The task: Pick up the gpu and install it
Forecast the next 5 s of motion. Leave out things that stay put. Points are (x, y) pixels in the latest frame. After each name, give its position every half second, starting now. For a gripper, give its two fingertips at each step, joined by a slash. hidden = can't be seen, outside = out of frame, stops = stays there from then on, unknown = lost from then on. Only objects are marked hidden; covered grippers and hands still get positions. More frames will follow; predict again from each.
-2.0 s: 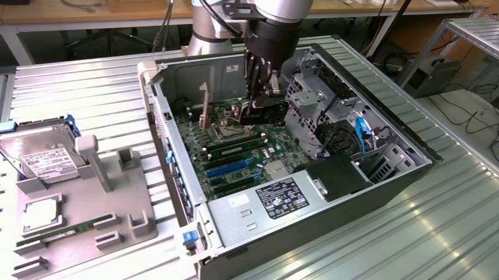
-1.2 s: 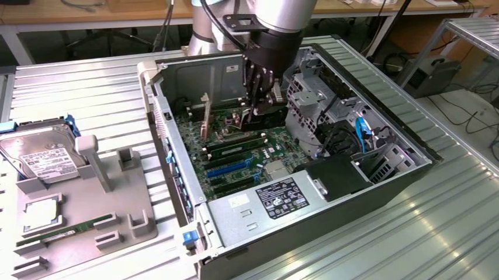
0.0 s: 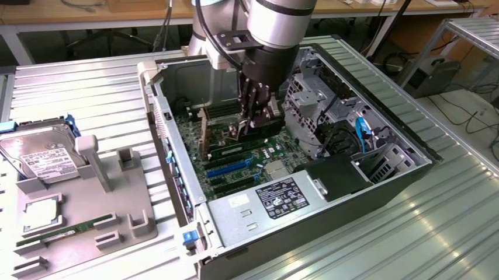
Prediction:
graphics card with black fan: (243, 131) (241, 136) (239, 140) (237, 142) (235, 145) (233, 148) (232, 150) (231, 152) (230, 154) stops
gripper: (285, 123)/(288, 129) (284, 129)/(287, 135) (280, 132)/(283, 138) (277, 132)/(279, 139) (277, 136)/(280, 143) (275, 140)/(277, 147) (273, 143)/(276, 149) (272, 146)/(275, 152) (271, 147)/(273, 154) stops

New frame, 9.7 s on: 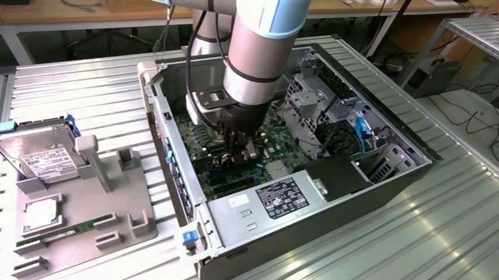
gripper: (265, 155)/(267, 161) (264, 153)/(268, 162) (265, 150)/(269, 160) (267, 143)/(271, 153) (267, 145)/(268, 147) (264, 146)/(264, 146) (263, 147)/(263, 147) stops

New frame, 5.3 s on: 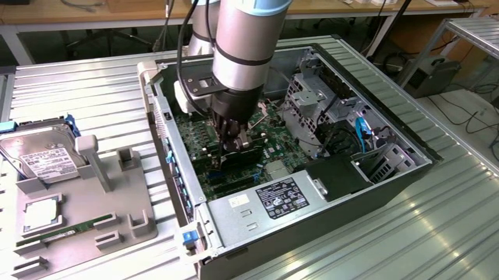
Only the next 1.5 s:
gripper: (261, 150)/(261, 150) (261, 149)/(261, 150) (262, 142)/(262, 143) (264, 133)/(265, 134)

